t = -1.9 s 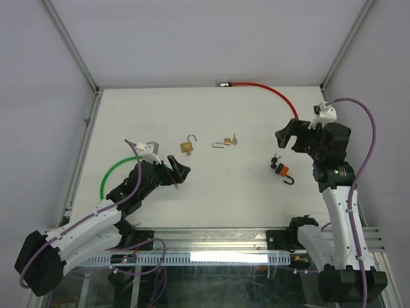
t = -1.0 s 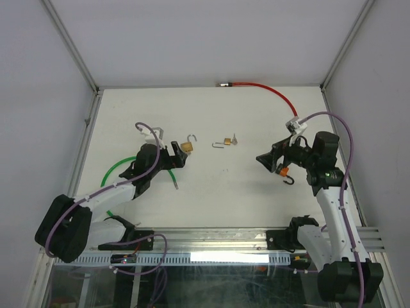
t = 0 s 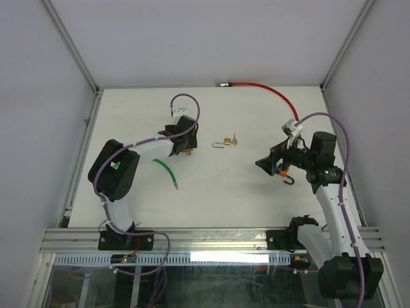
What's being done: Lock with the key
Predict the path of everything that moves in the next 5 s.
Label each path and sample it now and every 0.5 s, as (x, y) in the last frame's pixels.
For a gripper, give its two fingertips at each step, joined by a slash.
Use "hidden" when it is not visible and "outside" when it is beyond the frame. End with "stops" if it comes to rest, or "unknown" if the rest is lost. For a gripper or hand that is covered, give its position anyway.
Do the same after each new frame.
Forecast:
large brass padlock with key: (188, 146) (188, 146) (192, 149) (199, 154) (207, 161) (219, 173) (222, 176) (223, 176) (225, 177) (227, 179) (228, 180)
robot's left gripper: (177, 144)/(191, 143) (179, 147)/(193, 146) (182, 147)/(192, 147) (184, 153)/(194, 153) (202, 164)/(209, 167) (217, 171)/(222, 179) (218, 172)/(223, 180) (219, 173)/(223, 181) (208, 162)/(220, 180) (214, 174)/(219, 195) (225, 178)/(229, 194)
robot's right gripper: (256, 162)/(270, 149) (256, 162)/(270, 149) (255, 162)/(269, 150) (251, 166)/(261, 153) (243, 174)/(249, 161) (234, 171)/(239, 168) (230, 177)/(233, 175) (230, 178)/(231, 177) (232, 175)/(232, 175) (235, 175)/(235, 175) (236, 179)/(236, 178)

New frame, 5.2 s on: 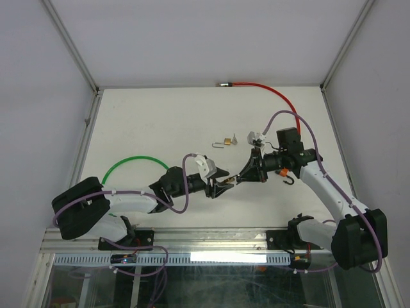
large brass padlock with key: (229, 180) (230, 184) (231, 188) (231, 191) (231, 193) (231, 193) (232, 194) (230, 197) (227, 196) (223, 196) (219, 194)
robot's left gripper: (230, 174)/(234, 185) (230, 180)/(231, 184) (232, 186)/(233, 190) (229, 193)/(230, 197) (229, 194)/(230, 197) (230, 195)/(230, 199) (230, 196)/(231, 200) (228, 199)/(228, 202) (224, 197)/(225, 200) (221, 197)/(221, 200) (218, 195)/(218, 198)
robot's right gripper: (236, 179)/(236, 179) (237, 179)/(237, 179) (239, 183)/(239, 182) (241, 190)/(240, 182) (240, 193)/(239, 189) (239, 193)/(239, 193) (239, 193)/(239, 192) (237, 197)/(237, 196) (232, 196)/(232, 196) (228, 197)/(228, 196) (224, 195)/(224, 194)

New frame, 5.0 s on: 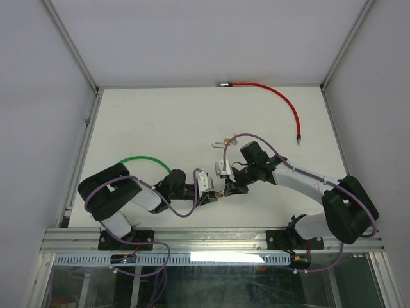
large brass padlock with key: (219, 194) (218, 193) (216, 192) (215, 193) (212, 194) (210, 194) (212, 193) (215, 192) (222, 191) (227, 191) (228, 193)
robot's left gripper: (217, 195)/(218, 198) (215, 195)/(216, 198) (214, 194)/(215, 198) (213, 195)/(213, 198) (211, 195)/(212, 199) (209, 196)/(209, 199) (208, 196)/(209, 199) (208, 181)/(213, 198) (206, 170)/(213, 189) (219, 175)/(223, 185) (226, 189)/(228, 197)
robot's right gripper: (224, 195)/(224, 194) (221, 193)/(221, 193) (220, 192)/(220, 191) (218, 193)/(218, 193) (215, 194)/(215, 194) (212, 195)/(212, 195) (210, 197)/(210, 197) (214, 199)/(214, 199) (230, 184)/(230, 183) (234, 189)/(234, 189) (235, 191)/(234, 190)

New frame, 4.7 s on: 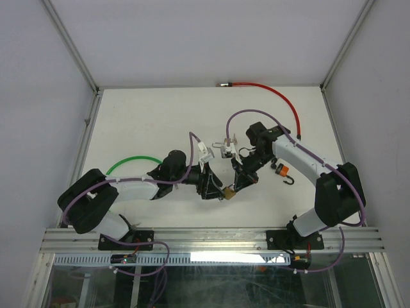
large brass padlock with key: (228, 192) (229, 193) (227, 194) (219, 186) (216, 177) (212, 175) (208, 173) (204, 172) (201, 171) (199, 169) (198, 168)
robot's left gripper: (223, 185)/(226, 195) (229, 193)/(230, 197) (228, 195)/(229, 196) (220, 186)/(220, 188) (217, 178)/(217, 180) (218, 177)/(218, 179) (210, 174)/(211, 176) (206, 172)/(206, 175) (202, 172)/(203, 174) (200, 170)/(201, 172) (198, 168)/(199, 170)
robot's right gripper: (235, 190)/(235, 190) (234, 191)/(234, 191) (235, 194)/(232, 186) (237, 182)/(235, 166) (231, 181)/(229, 168) (230, 180)/(228, 167) (226, 163)/(233, 145) (226, 161)/(234, 144) (230, 157)/(239, 140) (245, 155)/(260, 144) (260, 154)/(279, 150)

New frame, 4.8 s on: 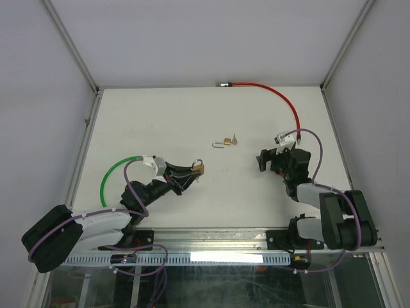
robot's right gripper: (257, 156)/(276, 150) (262, 149)/(283, 146) (265, 145)/(285, 143) stops

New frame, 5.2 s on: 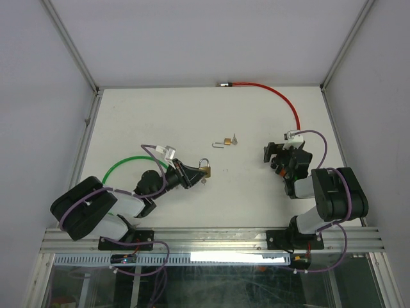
large brass padlock with key: (205, 169) (202, 165) (200, 162) (199, 161) (201, 162) (208, 166) (214, 171) (217, 174) (218, 174) (219, 176) (219, 178)
robot's left gripper: (205, 170)/(207, 171) (202, 165)/(204, 165) (200, 164)/(201, 164) (199, 161)/(200, 161) (200, 161)/(201, 161) (211, 169)/(212, 170) (216, 172)/(216, 173) (218, 175)/(218, 176) (220, 175)/(220, 176) (218, 173)/(219, 178) (216, 165)/(218, 177)
robot's right gripper: (266, 147)/(286, 146) (266, 147)/(286, 146) (264, 145)/(284, 144) (253, 140)/(271, 129) (235, 154)/(243, 137) (235, 164)/(238, 148) (229, 172)/(230, 153) (224, 168)/(224, 161) (221, 169)/(221, 167) (221, 169)/(221, 169) (222, 171)/(222, 171)

